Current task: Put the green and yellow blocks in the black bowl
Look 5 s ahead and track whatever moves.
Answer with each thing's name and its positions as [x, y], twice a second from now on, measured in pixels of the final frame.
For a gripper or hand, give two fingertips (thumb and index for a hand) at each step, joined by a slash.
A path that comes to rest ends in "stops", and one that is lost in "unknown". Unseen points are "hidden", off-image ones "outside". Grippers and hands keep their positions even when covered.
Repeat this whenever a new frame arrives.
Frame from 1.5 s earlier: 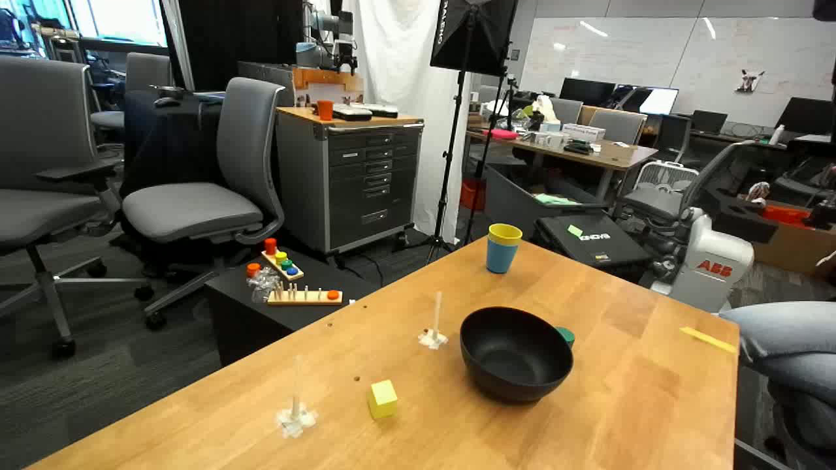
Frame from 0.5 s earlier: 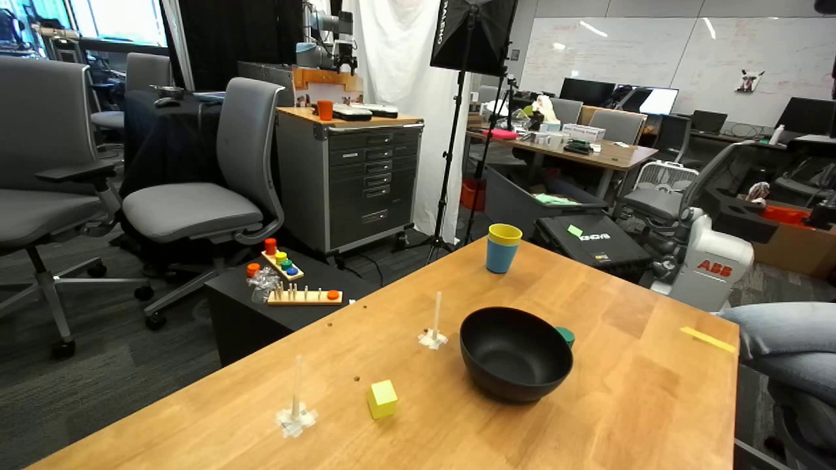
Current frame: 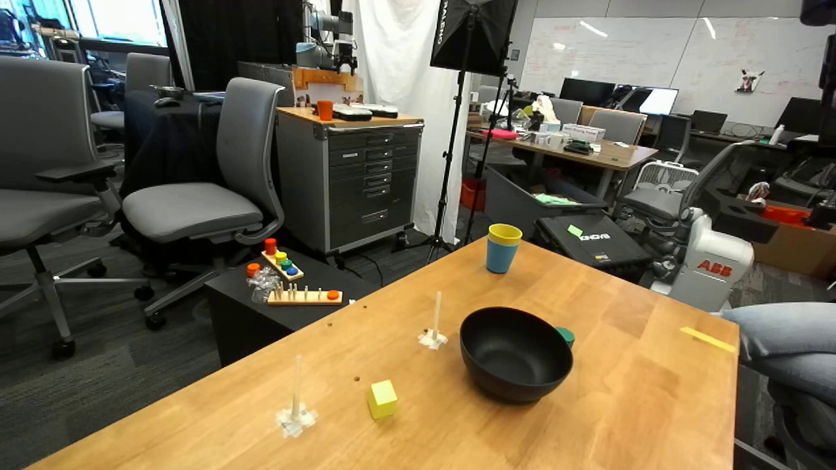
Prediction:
human hand: outside outside outside [815, 235]/[803, 248] [813, 257]/[802, 269] [812, 254]/[801, 265] [799, 210]/[789, 222] [795, 181]/[784, 196] [813, 202]/[803, 214] [816, 216]/[809, 227] [808, 243]/[802, 254]
gripper: [834, 144]/outside [779, 147]/[767, 144] [737, 151]/[716, 150] [705, 184]/[676, 184] [656, 198]/[623, 194] [626, 211]/[583, 201] [609, 219]/[562, 205] [607, 217]/[560, 202] [588, 238]/[542, 210] [597, 277]/[550, 247] [609, 312]/[560, 284]

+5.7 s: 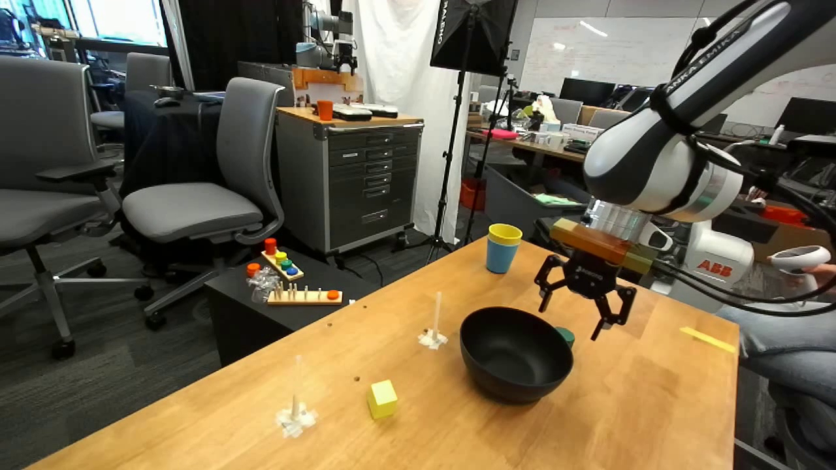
green cylinder block: [562, 342] [562, 342] [561, 340] [560, 328] [555, 305] [534, 299] [520, 325] [517, 360] [516, 358] [513, 356] [507, 352]
human hand: [809, 268]/[803, 278] [812, 269]/[806, 281] [812, 255]/[806, 268] [815, 242]/[809, 255] outside [799, 245]/[780, 264] [800, 261]/[782, 277] [801, 278]/[785, 292] [802, 254]/[787, 271] [806, 234]/[791, 250] [818, 228]/[806, 235]
gripper: [594, 338]/[546, 314] [589, 354]/[542, 332] [572, 353]/[549, 342] [572, 342]/[549, 331] [569, 317]/[545, 306] [543, 306]/[518, 295] [531, 337]/[505, 329] [529, 370]/[503, 364] [535, 370]/[485, 358] [528, 361]/[477, 349] [527, 344]/[475, 333]

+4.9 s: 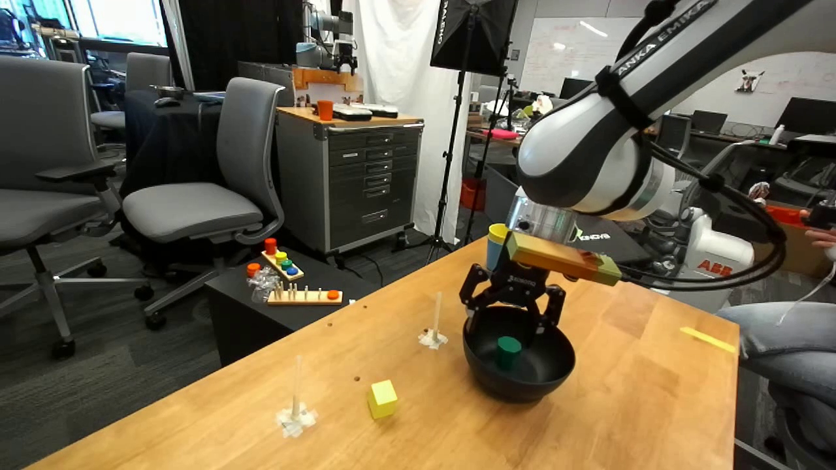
human hand: [818, 227]/[806, 235] [820, 231]/[808, 234] [807, 215]/[795, 227] [791, 201]/[779, 220] [797, 195]/[785, 212] [826, 178]/[813, 188] outside [818, 219]/[806, 230] [808, 236]/[792, 249] [809, 242]/[793, 256] [807, 246]/[791, 260]
gripper: [525, 344]/[473, 333] [532, 341]/[479, 338] [520, 336]/[468, 344] [494, 323]/[441, 328] [476, 320]/[421, 319] [470, 321]/[416, 319] [471, 323]/[416, 322] [445, 330]/[387, 340] [444, 341]/[390, 351] [428, 362]/[374, 378] [413, 371]/[359, 392]

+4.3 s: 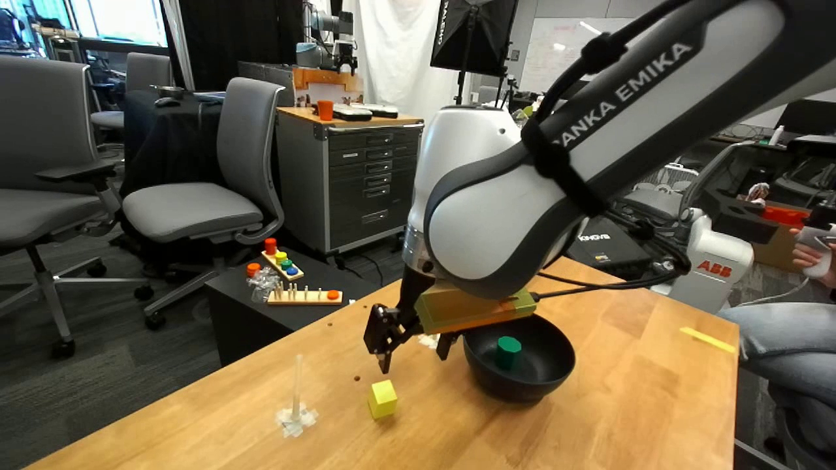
yellow cube block: [383, 399] [383, 399] [383, 399] [385, 397] [377, 378] [390, 347] [433, 338] [477, 341] [506, 347] [518, 359] [524, 371]
gripper: [440, 355]/[387, 368] [416, 368]/[361, 387] [412, 376]/[361, 397] [399, 391]/[377, 400] [388, 380]/[369, 388] [391, 339]/[371, 346] [442, 332]/[424, 338] [486, 340]/[467, 345] [514, 346]/[496, 350] [525, 357]/[508, 361] [538, 359]/[498, 369]

